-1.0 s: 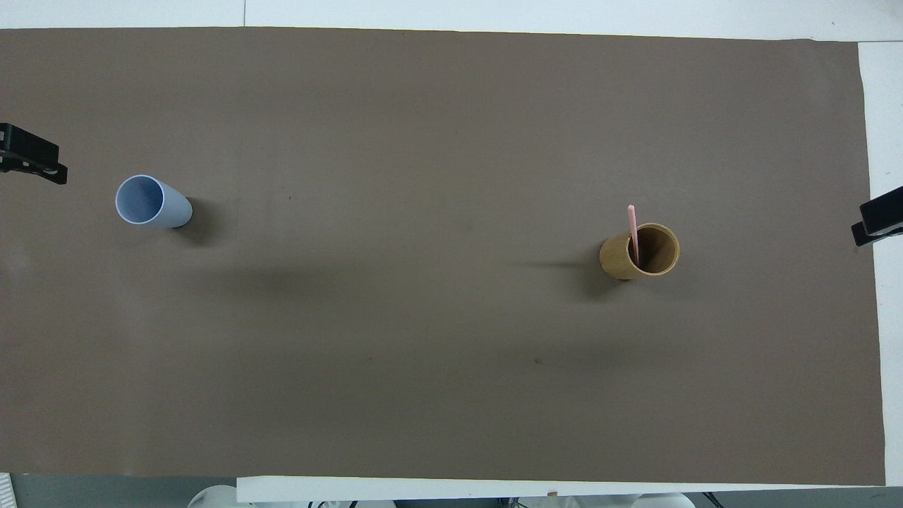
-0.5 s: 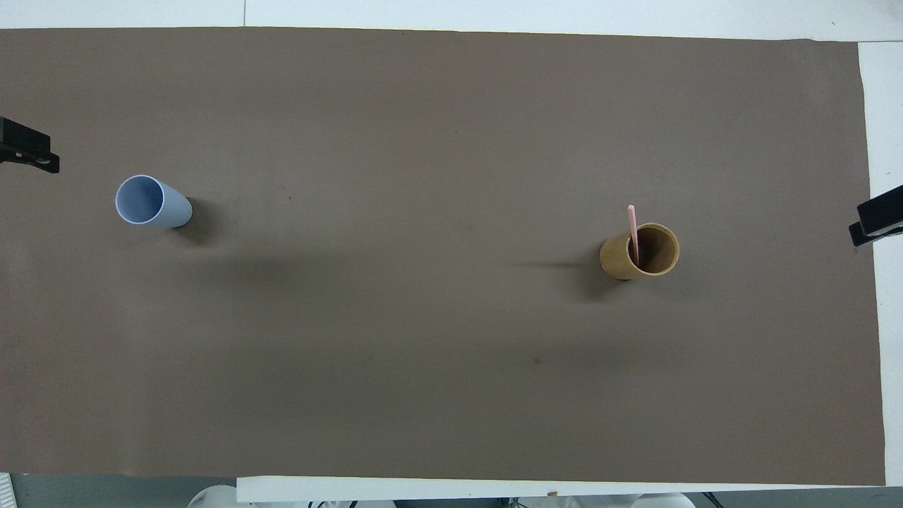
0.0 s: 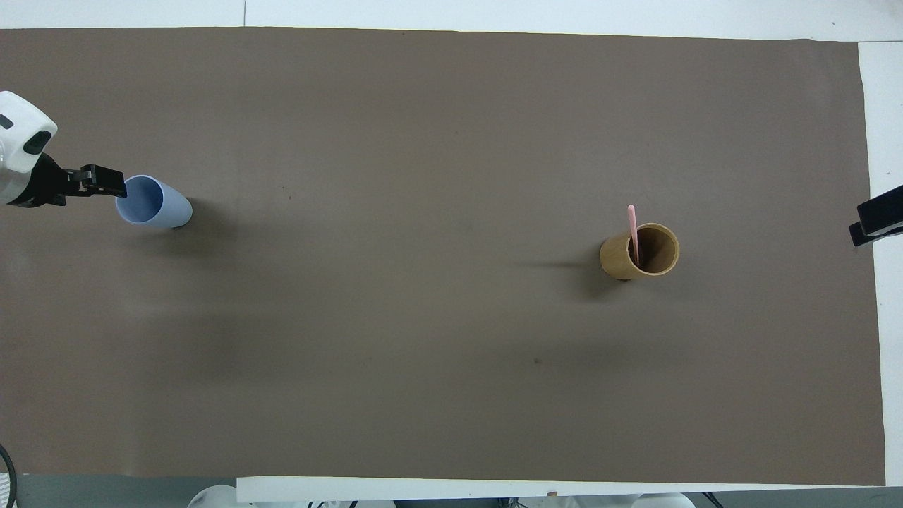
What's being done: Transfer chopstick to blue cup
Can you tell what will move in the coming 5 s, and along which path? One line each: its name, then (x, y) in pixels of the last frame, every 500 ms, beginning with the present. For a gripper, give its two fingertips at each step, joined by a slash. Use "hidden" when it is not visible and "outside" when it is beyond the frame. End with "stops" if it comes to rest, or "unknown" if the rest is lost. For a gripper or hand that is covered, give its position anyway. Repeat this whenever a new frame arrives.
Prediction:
blue cup: (152, 202) (153, 201) (167, 186) (347, 222) (388, 243) stops
pink chopstick: (634, 236) (634, 236) (634, 236) (634, 236) (634, 236) (633, 236) (630, 230) (626, 201) (455, 163) (367, 158) (371, 182)
tan wooden cup: (639, 253) (639, 253) (639, 253) (639, 253) (639, 253) (635, 256) (621, 270) (614, 272) stops
robot's left gripper: (116, 189)/(57, 197) (127, 204)/(96, 209) (124, 197)/(121, 198) (329, 221)/(325, 223) (369, 244)/(358, 249) (371, 222)/(319, 250) (102, 164)/(36, 193) (40, 159)/outside stops
robot's right gripper: outside/(860, 236) (873, 196)/(790, 206) (719, 200)/(657, 226) (666, 183)/(619, 220) (638, 198)/(610, 221) (632, 218)/(618, 230) (634, 212)/(631, 216) (662, 174)/(656, 177) (445, 134)/(438, 136) (361, 105)/(354, 106) (370, 144)/(364, 146)

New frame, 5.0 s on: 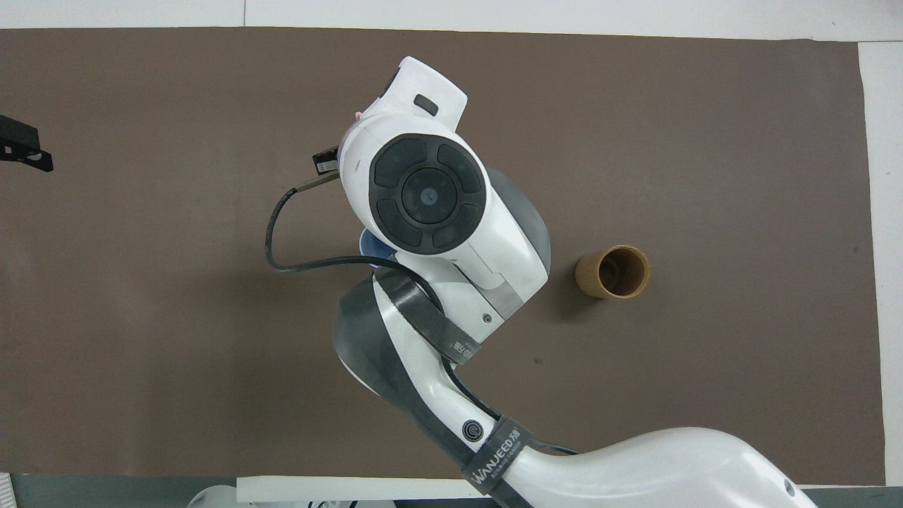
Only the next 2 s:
pink chopstick: (371, 182) (380, 203) (400, 222) stops
robot's right gripper: (370, 144)/(364, 145) (381, 170)/(370, 173) (438, 127)/(372, 139) (752, 115)/(666, 112) outside/(835, 232)

